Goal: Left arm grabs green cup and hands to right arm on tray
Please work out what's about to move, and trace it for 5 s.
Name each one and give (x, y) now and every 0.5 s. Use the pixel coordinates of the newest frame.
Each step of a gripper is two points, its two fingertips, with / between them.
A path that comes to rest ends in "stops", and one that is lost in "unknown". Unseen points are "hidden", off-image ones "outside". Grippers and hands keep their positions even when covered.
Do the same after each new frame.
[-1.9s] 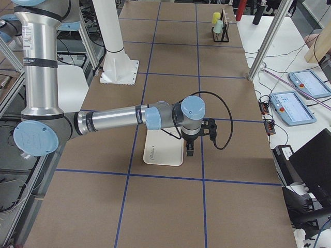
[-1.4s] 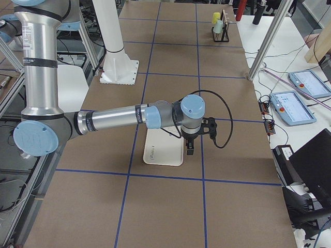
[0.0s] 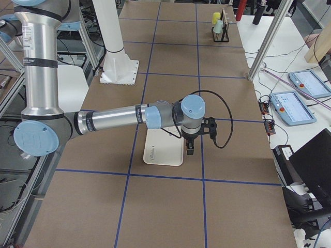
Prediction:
robot's left gripper: outside outside outside outside/(195, 2) (205, 7)/(204, 11) (208, 14)/(207, 19) (212, 18)/(211, 23) (213, 22)/(212, 27) (214, 23)/(213, 28) stops

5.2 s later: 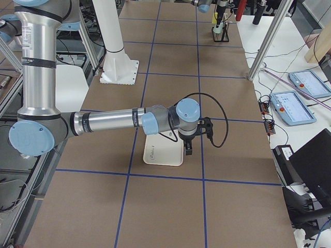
pale green cup: (218, 26) (218, 26) (218, 26) (219, 25) (219, 22) (218, 15) (214, 12) (203, 18) (191, 24) (183, 23) (178, 17)
robot's left gripper: (216, 23)/(215, 29) (217, 23)/(216, 28) (218, 22)/(217, 28) (218, 22)/(218, 27) (222, 15)/(222, 19) (220, 8)/(220, 11) (214, 7)/(215, 10) (200, 21)/(203, 22) (190, 25)/(194, 23) (181, 24)/(185, 19) (174, 18)/(180, 11)
robot's right gripper: (185, 134)/(187, 151) (185, 134)/(187, 151) (184, 134)/(187, 151) (184, 134)/(187, 151) (184, 134)/(187, 150) (184, 133)/(186, 149) (189, 123)/(191, 139) (198, 97)/(199, 111) (195, 73)/(194, 88) (188, 53)/(186, 69) (180, 38)/(175, 52)

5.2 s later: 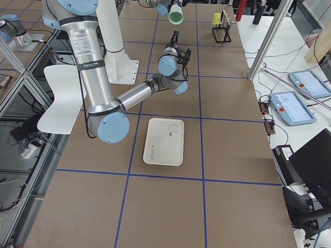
pale green cup: (176, 14) (174, 15) (173, 16) (172, 17) (172, 19) (171, 21) (174, 30) (175, 37) hidden hidden hidden
robot's left gripper: (173, 16)/(179, 8) (172, 16)/(178, 8) (171, 18)/(177, 10) (169, 20)/(175, 12) (169, 22)/(176, 14) (169, 24)/(178, 14) (173, 20)/(182, 8) (185, 14)/(192, 2) (192, 16)/(197, 9) (196, 15)/(200, 13) (198, 15)/(201, 16)
robot's right gripper: (176, 35)/(172, 49) (172, 28)/(168, 41) (173, 24)/(169, 37) (173, 23)/(169, 35) (171, 23)/(169, 32) (170, 27)/(169, 27) (171, 28)/(171, 29) (174, 49)/(174, 49) (180, 80)/(180, 80) (178, 108)/(178, 109) (171, 131)/(171, 131)

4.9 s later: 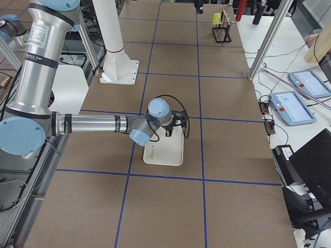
robot's left gripper: (198, 15)/(200, 15) (198, 16)/(201, 16) (198, 16)/(200, 17) (197, 17)/(200, 17) (198, 17)/(200, 17) (193, 13)/(193, 16) (184, 6)/(182, 11) (173, 1)/(171, 5) (171, 1)/(169, 5) outside/(170, 3) outside/(173, 0)
robot's right gripper: (172, 128)/(172, 128) (169, 135)/(169, 136) (167, 137)/(167, 138) (164, 138)/(164, 138) (166, 132)/(166, 143) (172, 129)/(172, 144) (174, 137)/(174, 154) (179, 144)/(180, 162) (186, 140)/(189, 157) (187, 139)/(190, 156) (184, 142)/(186, 159)

